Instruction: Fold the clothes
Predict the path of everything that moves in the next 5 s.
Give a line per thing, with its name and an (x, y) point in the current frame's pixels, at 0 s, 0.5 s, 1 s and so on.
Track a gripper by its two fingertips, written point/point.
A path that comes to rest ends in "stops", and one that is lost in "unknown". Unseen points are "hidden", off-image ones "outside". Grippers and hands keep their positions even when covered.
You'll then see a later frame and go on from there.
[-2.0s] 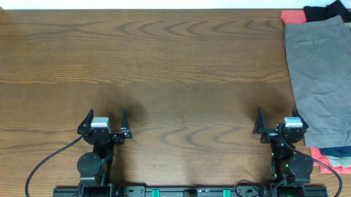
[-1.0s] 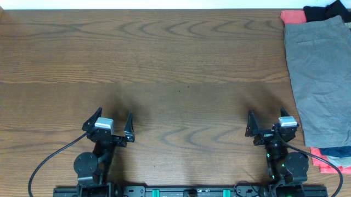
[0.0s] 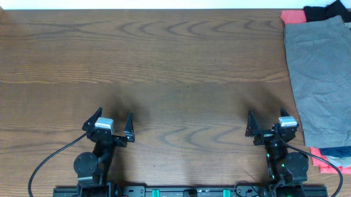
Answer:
robot's right gripper: (251, 111)/(280, 108) (236, 118)/(258, 110) (232, 126)/(247, 111) (240, 107)/(263, 91) (253, 46)/(284, 45) (272, 31)/(303, 29) (278, 45)/(304, 39) (281, 50)/(303, 44) (289, 51)/(304, 48) (295, 50)/(295, 50) (297, 50)/(297, 50)

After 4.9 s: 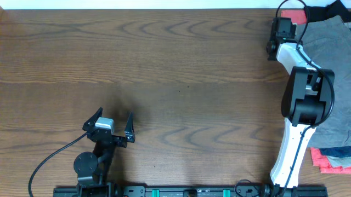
grey shorts: (324, 81) (327, 77) (287, 78) (239, 80) (203, 86) (186, 92) (186, 92) (186, 92) (187, 92) (188, 90) (195, 83)
robot's right gripper: (297, 52)/(297, 52) (316, 28)/(316, 28) (270, 25)/(270, 25) (189, 45)/(189, 45) (134, 93)/(139, 89) (160, 79)/(185, 70) (230, 74)/(257, 79) (240, 94)/(264, 103) (239, 99)/(253, 105) (244, 95)/(244, 95) (254, 75)/(254, 75)

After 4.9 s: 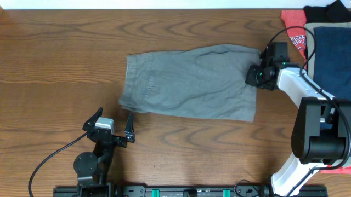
grey shorts: (193, 84) (205, 78) (205, 78) (206, 78) (207, 79) (213, 82) (221, 85) stops
robot's left gripper: (103, 109)/(132, 114) (103, 109)/(132, 114) (103, 109)/(132, 114) (103, 109)/(132, 114) (103, 109)/(132, 114) (103, 109)/(132, 114) (103, 109)/(132, 114) (103, 109)/(132, 114) (103, 109)/(132, 114) (103, 109)/(132, 114) (117, 110)/(141, 117)
robot's right gripper: (251, 80)/(251, 80) (254, 57)/(277, 64) (239, 63)/(250, 65) (228, 83)/(228, 83) (229, 95)/(229, 95) (240, 105)/(240, 105) (252, 108)/(254, 108) (250, 61)/(276, 71) (284, 54)/(307, 70) (280, 53)/(304, 69) (280, 53)/(304, 69)

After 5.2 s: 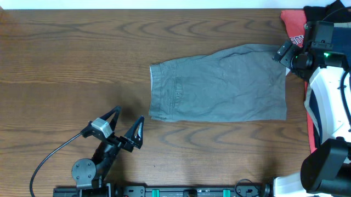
grey shorts: (223, 86) (223, 86) (223, 86) (223, 86) (223, 86) (223, 86) (223, 86) (224, 86) (227, 86) (213, 86) (185, 86)
robot's left gripper: (120, 107)/(142, 117) (128, 110)/(147, 119) (140, 93)/(154, 96) (140, 83)/(152, 80) (124, 83)/(145, 76) (122, 77)/(145, 72) (140, 94)/(158, 86) (152, 94)/(167, 87) (165, 96)/(170, 94) (166, 98)/(166, 98) (127, 97)/(127, 96)

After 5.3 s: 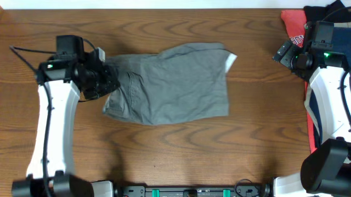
grey shorts: (169, 85) (176, 84) (181, 82) (182, 82) stops
robot's left gripper: (118, 85)/(118, 85) (138, 73)/(139, 73) (167, 73)/(167, 73) (181, 77)/(182, 77) (180, 77)/(199, 79) (192, 81)/(194, 81) (205, 96)/(206, 96) (216, 106)/(217, 106) (216, 111)/(216, 111) (222, 86)/(223, 86) (207, 54)/(208, 54)

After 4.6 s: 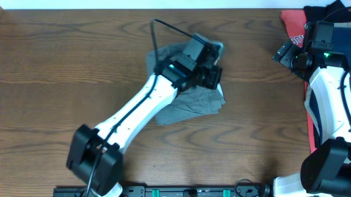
robot's left gripper: (218, 74)/(219, 74) (205, 52)/(206, 52) (205, 58)/(207, 59) (205, 60)/(210, 61) (166, 53)/(194, 58) (114, 84)/(141, 79) (135, 99)/(154, 93) (138, 98)/(156, 90) (138, 96)/(156, 87) (141, 96)/(158, 87) (155, 93)/(167, 87)

